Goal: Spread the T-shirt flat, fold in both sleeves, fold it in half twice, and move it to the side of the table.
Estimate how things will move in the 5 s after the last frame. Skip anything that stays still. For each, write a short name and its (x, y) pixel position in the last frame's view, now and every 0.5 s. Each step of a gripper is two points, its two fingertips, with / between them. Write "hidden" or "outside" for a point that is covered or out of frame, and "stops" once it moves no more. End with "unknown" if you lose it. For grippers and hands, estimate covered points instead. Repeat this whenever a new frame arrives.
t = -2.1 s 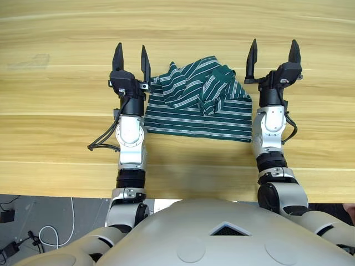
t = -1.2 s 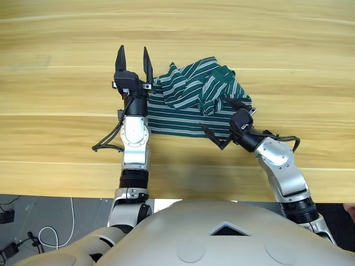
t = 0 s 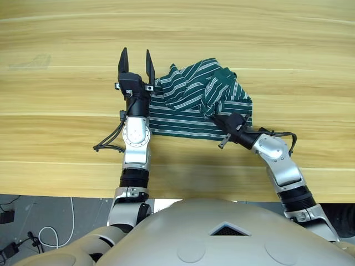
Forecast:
green striped T-shirt: (200, 105) (207, 108) (215, 112) (219, 113) (222, 114) (222, 114) (222, 114) (222, 114) (222, 114) (224, 111) (227, 105)
left gripper: (125, 47)/(148, 49) (125, 47)/(147, 49) (125, 46)/(147, 48) (124, 46)/(147, 48) (123, 46)/(146, 48) (122, 46)/(144, 47) (120, 46)/(143, 48) (118, 47)/(141, 48) (117, 47)/(139, 48) (128, 50)/(149, 52) (154, 55)/(172, 60)
right gripper: (212, 118)/(215, 116) (233, 107)/(236, 105) (254, 97)/(257, 94) (263, 112)/(266, 109) (269, 115)/(276, 106) (278, 85)/(289, 68) (268, 81)/(281, 72) (257, 77)/(272, 75) (251, 78)/(263, 79) (255, 71)/(258, 70) (253, 44)/(257, 42)

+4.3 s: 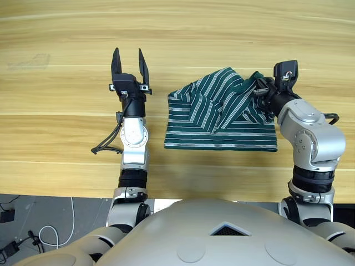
green striped T-shirt: (222, 114) (226, 107) (229, 101) (231, 95) (231, 95) (231, 95) (230, 95) (230, 96) (230, 96) (230, 96) (208, 86)
left gripper: (117, 48)/(139, 48) (144, 53)/(163, 57) (171, 58)/(186, 65) (197, 65)/(209, 74) (206, 71)/(216, 83) (198, 74)/(210, 86) (203, 83)/(215, 96) (209, 87)/(220, 100) (209, 87)/(216, 95) (214, 91)/(217, 94) (154, 42)/(158, 45)
right gripper: (256, 81)/(259, 80) (254, 55)/(257, 53) (252, 28)/(255, 26) (250, 7)/(254, 5) (248, 8)/(251, 6) (245, 8)/(249, 6) (243, 9)/(247, 6) (242, 10)/(246, 8) (241, 13)/(245, 11) (241, 16)/(245, 13) (243, 28)/(246, 25)

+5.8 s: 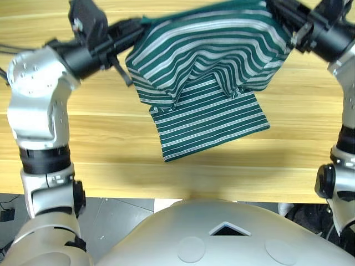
green striped T-shirt: (206, 74) (211, 34) (212, 29) (208, 77) (206, 107) (206, 110) (206, 110) (205, 110) (201, 111) (200, 113) (206, 118)
left gripper: (143, 21)/(146, 25) outside outside outside (172, 156)/(174, 163) (167, 101)/(176, 120) (170, 33)/(180, 57) (177, 60)/(181, 80) (159, 71)/(166, 90) (162, 86)/(169, 105) (164, 92)/(172, 111)
right gripper: (267, 2)/(271, 0) outside outside outside (233, 157)/(233, 149) (239, 114)/(246, 98) (246, 55)/(263, 39) (248, 69)/(265, 53) (254, 41)/(274, 26) (237, 65)/(253, 47) (233, 96)/(243, 77)

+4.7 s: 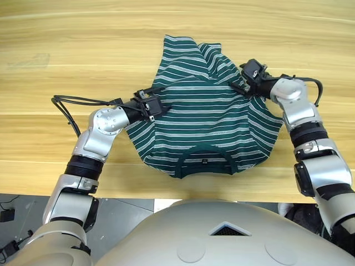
green striped T-shirt: (200, 114) (210, 121) (210, 137) (210, 141) (209, 140) (207, 139) (207, 138) (207, 138) (207, 136) (207, 136) (208, 133)
left gripper: (165, 88)/(171, 106) (164, 95)/(172, 114) (165, 121)/(170, 141) (175, 43)/(183, 66) (175, 36)/(182, 58) (170, 53)/(176, 73) (169, 60)/(174, 80) stops
right gripper: (229, 84)/(240, 65) (235, 104)/(245, 85) (234, 113)/(243, 95) (240, 54)/(255, 38) (241, 48)/(256, 33) (240, 61)/(253, 46) (224, 51)/(238, 34) (217, 66)/(230, 49) (234, 68)/(248, 52) (230, 70)/(244, 54) (236, 69)/(248, 53)

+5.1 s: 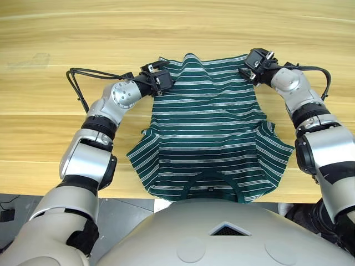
green striped T-shirt: (209, 132) (206, 130) (204, 126) (204, 124) (204, 124) (204, 125) (204, 125) (204, 125) (205, 124) stops
left gripper: (170, 62)/(175, 81) (158, 54)/(168, 71) (154, 46)/(166, 61) (129, 19)/(148, 33) (110, 84)/(125, 88) (122, 153)/(129, 149) (125, 150)/(132, 147) (125, 147)/(127, 146) (139, 147)/(142, 148) (158, 147)/(160, 149) (166, 153)/(168, 155)
right gripper: (238, 68)/(250, 53) (239, 66)/(253, 53) (245, 60)/(257, 47) (262, 22)/(283, 15) (301, 16)/(325, 18) (326, 23)/(349, 29) (323, 23)/(347, 28) (316, 25)/(339, 29) (303, 31)/(328, 34) (293, 35)/(318, 36) (290, 38)/(315, 38)

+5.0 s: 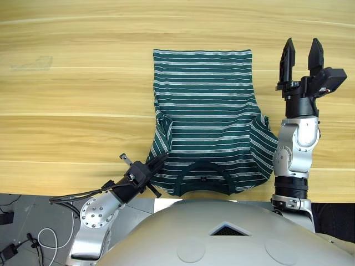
left gripper: (166, 153)/(168, 155) (171, 166)/(180, 176) (140, 139)/(154, 151) (77, 107)/(95, 108) (69, 104)/(89, 104) (78, 107)/(97, 107) (84, 107)/(104, 108) (89, 107)/(108, 108) (91, 107)/(111, 108) (96, 108)/(115, 109) (103, 110)/(121, 112)
right gripper: (290, 38)/(315, 38) (287, 38)/(311, 38) (286, 69)/(303, 68) (283, 135)/(291, 131) (282, 152)/(289, 146) (282, 142)/(290, 136) (281, 142)/(286, 139) (282, 139)/(284, 137) (269, 139)/(271, 137) (244, 149)/(246, 146) (236, 149)/(238, 146)

